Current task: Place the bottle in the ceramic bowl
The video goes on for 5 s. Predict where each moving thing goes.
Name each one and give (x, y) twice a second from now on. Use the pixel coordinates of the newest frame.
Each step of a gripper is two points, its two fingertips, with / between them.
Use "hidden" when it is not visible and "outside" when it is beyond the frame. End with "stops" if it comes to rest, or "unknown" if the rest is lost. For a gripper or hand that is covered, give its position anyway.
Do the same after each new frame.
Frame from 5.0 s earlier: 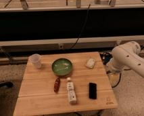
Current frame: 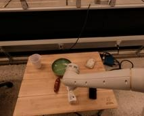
robot's right gripper: (76, 95)/(68, 81) (76, 94)/(68, 80) (76, 92)/(68, 79) (76, 93)/(68, 79) (76, 91)/(67, 78) (75, 89)/(66, 76) (75, 88)/(65, 76) (74, 86)/(64, 74) (73, 83)/(63, 72) (73, 82)/(62, 72) (73, 82)/(62, 72)

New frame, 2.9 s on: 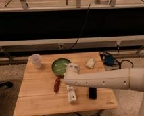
robot's right gripper: (75, 88)/(65, 76) (74, 86)/(64, 75) (74, 84)/(63, 73) (73, 82)/(62, 71) (73, 82)/(61, 72) (73, 84)/(61, 75) (69, 78)/(62, 73) (65, 75)/(62, 73) (69, 77)/(62, 73) (63, 72)/(62, 72) (64, 72)/(63, 72)

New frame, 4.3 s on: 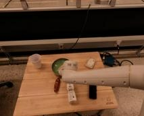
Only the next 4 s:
robot's right gripper: (64, 74)/(61, 72) (63, 73)/(61, 72) (64, 72)/(63, 71) (67, 76)/(59, 72) (73, 77)/(58, 72) (77, 80)/(62, 77) (80, 86)/(65, 86) (80, 91)/(64, 90) (76, 92)/(67, 92)

